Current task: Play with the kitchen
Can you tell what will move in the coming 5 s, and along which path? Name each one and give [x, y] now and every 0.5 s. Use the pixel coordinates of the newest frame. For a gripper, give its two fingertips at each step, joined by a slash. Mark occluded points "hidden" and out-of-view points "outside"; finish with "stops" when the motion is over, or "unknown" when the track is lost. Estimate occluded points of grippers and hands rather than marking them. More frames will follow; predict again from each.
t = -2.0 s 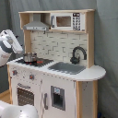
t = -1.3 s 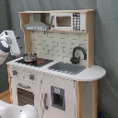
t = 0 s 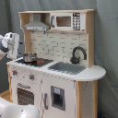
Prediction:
gripper: [22, 44]/[21, 54] [23, 44]/[21, 54] [25, 45]/[21, 54] [26, 46]/[22, 55] [27, 48]/[22, 56] [27, 51]/[20, 58] [28, 54]/[20, 60] [30, 57]/[21, 62] [29, 56]/[21, 60] [31, 50]/[23, 55] [29, 45]/[22, 52]

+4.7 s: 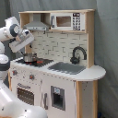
gripper: [31, 48]/[23, 54] [28, 45]/[20, 52] [24, 45]/[17, 52] [21, 45]/[14, 53] [16, 47]/[10, 56] [11, 51]/[6, 61] [8, 56]/[3, 65] [7, 59]/[3, 68] [6, 60]/[3, 70] [6, 62]/[3, 72] [6, 65]/[5, 74]

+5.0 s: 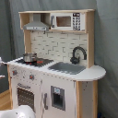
gripper: [6, 65]/[5, 74] [8, 67]/[7, 76] [9, 69]/[10, 78] [10, 71]/[12, 79] [10, 74]/[13, 81] [11, 77]/[14, 85] [13, 80]/[17, 88] [14, 80]/[18, 88] [14, 79]/[19, 87] [13, 77]/[19, 86] [13, 77]/[18, 86]

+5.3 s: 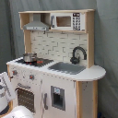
gripper: [13, 77]/[18, 87] [14, 79]/[18, 89] [16, 80]/[19, 91] [18, 82]/[20, 92] [20, 83]/[20, 93] [24, 83]/[23, 93] [25, 82]/[24, 91] [26, 82]/[25, 91] [25, 82]/[25, 91] [23, 83]/[24, 93] [22, 83]/[24, 93]

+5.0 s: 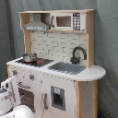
gripper: [22, 83]/[24, 93] [20, 81]/[23, 91] [18, 78]/[22, 88] [15, 77]/[20, 87] [12, 77]/[18, 86] [10, 76]/[17, 83] [10, 75]/[16, 82] [11, 74]/[17, 79] [11, 73]/[18, 77] [10, 73]/[17, 75] [12, 73]/[19, 74]

